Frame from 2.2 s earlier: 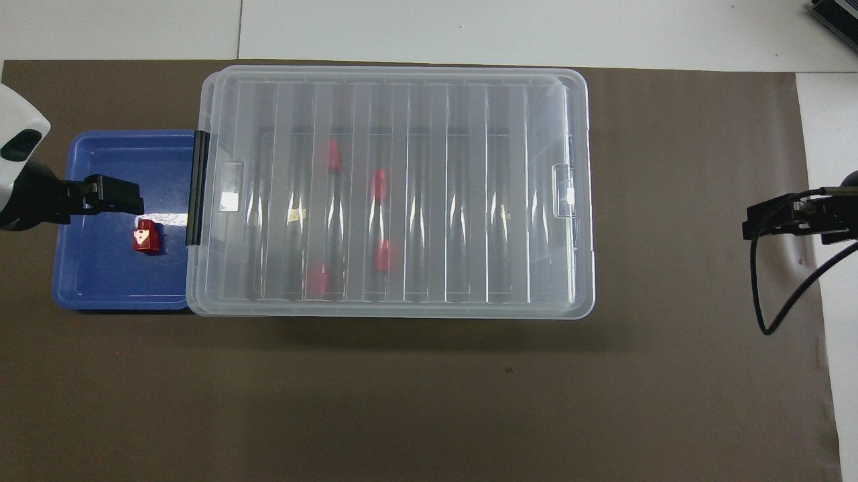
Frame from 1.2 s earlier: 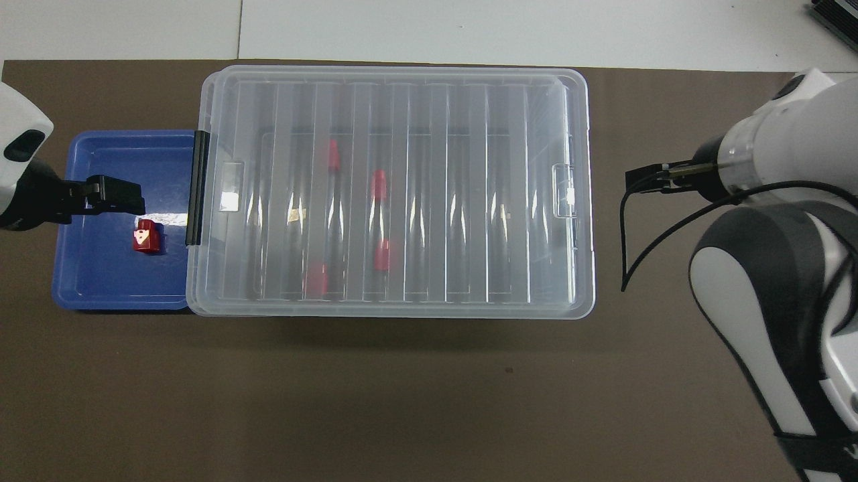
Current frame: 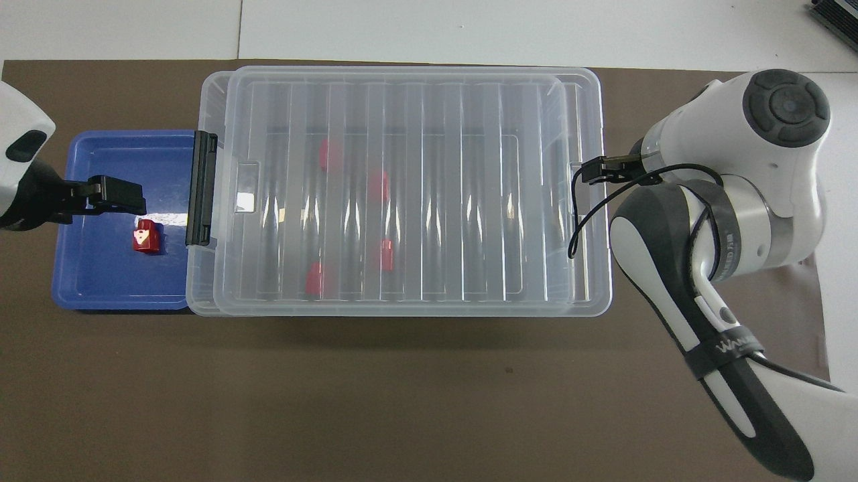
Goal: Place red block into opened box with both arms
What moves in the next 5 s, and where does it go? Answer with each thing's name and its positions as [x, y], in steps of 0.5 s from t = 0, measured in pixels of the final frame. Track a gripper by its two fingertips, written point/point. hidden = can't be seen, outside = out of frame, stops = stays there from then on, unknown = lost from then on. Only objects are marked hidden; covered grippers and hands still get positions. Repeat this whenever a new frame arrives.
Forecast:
clear plastic lid: [413, 189] [448, 189] [480, 190] [506, 191] [523, 192] stops
robot's left gripper: [137, 204]/[68, 214] [137, 204]/[68, 214] [133, 205]/[62, 213] [119, 197]/[46, 205] [126, 198]/[62, 208] [138, 203]/[82, 213] [142, 210]/[91, 219] [157, 222]/[109, 229] [161, 226]/[113, 233] [164, 228]/[118, 235] [154, 230]/[134, 234]
robot's right gripper: [650, 175]/[595, 177] [686, 171]/[629, 173] [718, 174]/[660, 174] [745, 180]/[686, 180] [770, 185]/[709, 185] [780, 183]/[716, 182] [812, 203]/[743, 196] [831, 232]/[757, 225] stops

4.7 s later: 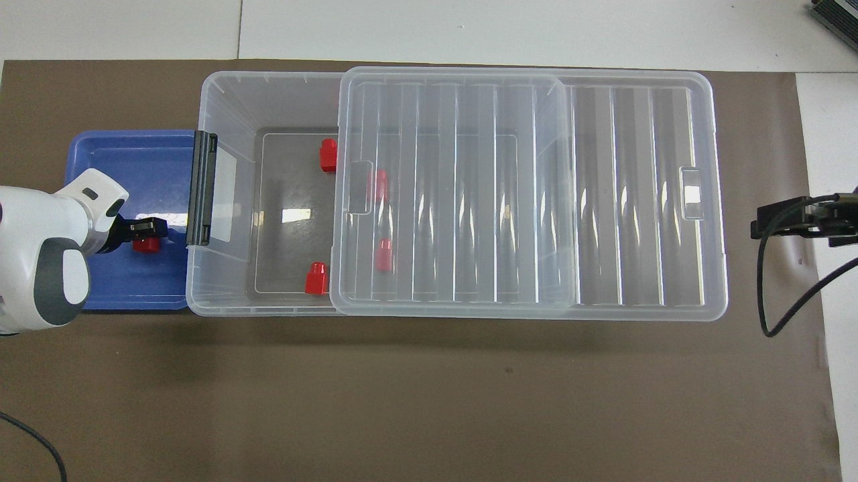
red block: [146, 237] [143, 234] [126, 219] [81, 199] [168, 197] [219, 206] [265, 213] [295, 213] stops
robot's left gripper: [161, 229]/[125, 235] [154, 230]/[137, 233] [135, 211]/[116, 215] [91, 188]/[68, 195] [181, 183]/[159, 193] [233, 194]/[214, 204] [266, 198]/[248, 207] [300, 202]/[285, 209] [306, 202]/[290, 209] [309, 201]/[265, 220] [284, 183]/[239, 211]

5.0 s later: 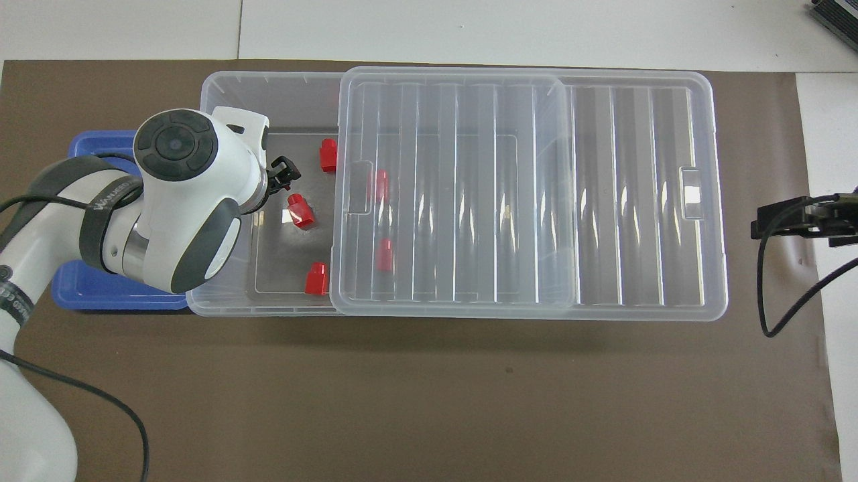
robot's left gripper: [282, 183]/[237, 212] [228, 168]/[176, 204] [119, 207]/[42, 226] [125, 217]/[49, 233] [143, 217]/[72, 234] [142, 219]/[72, 232] [135, 220]/[65, 231] [134, 220]/[64, 231] stops
robot's right gripper: [831, 237]/[757, 230] [831, 237]/[757, 230] [831, 237]/[757, 230] [831, 237]/[757, 230] [831, 237]/[757, 230] [831, 237]/[757, 230] [831, 237]/[757, 230] [831, 237]/[757, 230] [833, 237]/[760, 230] [833, 199]/[799, 199] [773, 178]/[773, 178]

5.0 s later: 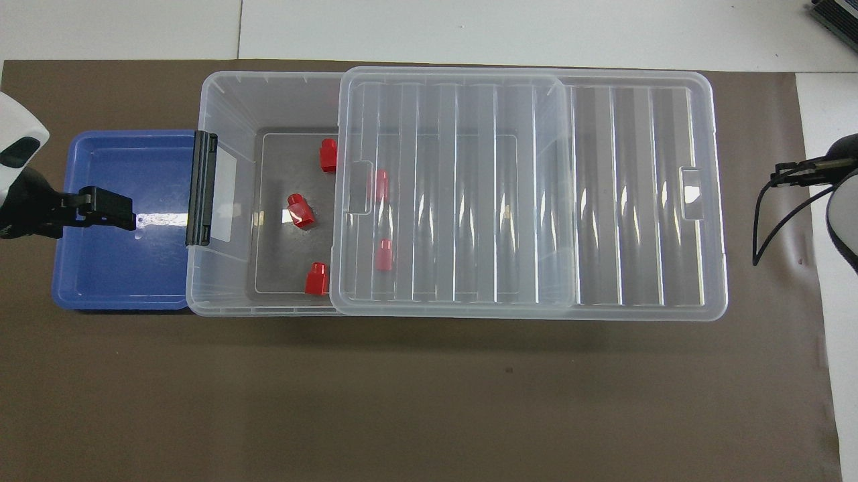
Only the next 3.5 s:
clear plastic lid: [527, 193] [527, 193] [503, 192] [446, 191] [408, 191] [390, 191] stops
robot's left gripper: [127, 220]/[58, 228] [127, 220]/[58, 228] [117, 222]/[45, 231] [117, 224]/[45, 233] [111, 226]/[37, 232] stops
robot's right gripper: [777, 178]/[777, 178] [732, 163]/[731, 163] [696, 156]/[695, 156] [639, 159]/[638, 159] [592, 166]/[592, 166] [591, 166]/[590, 166] [670, 157]/[638, 160] [801, 217]/[730, 210]

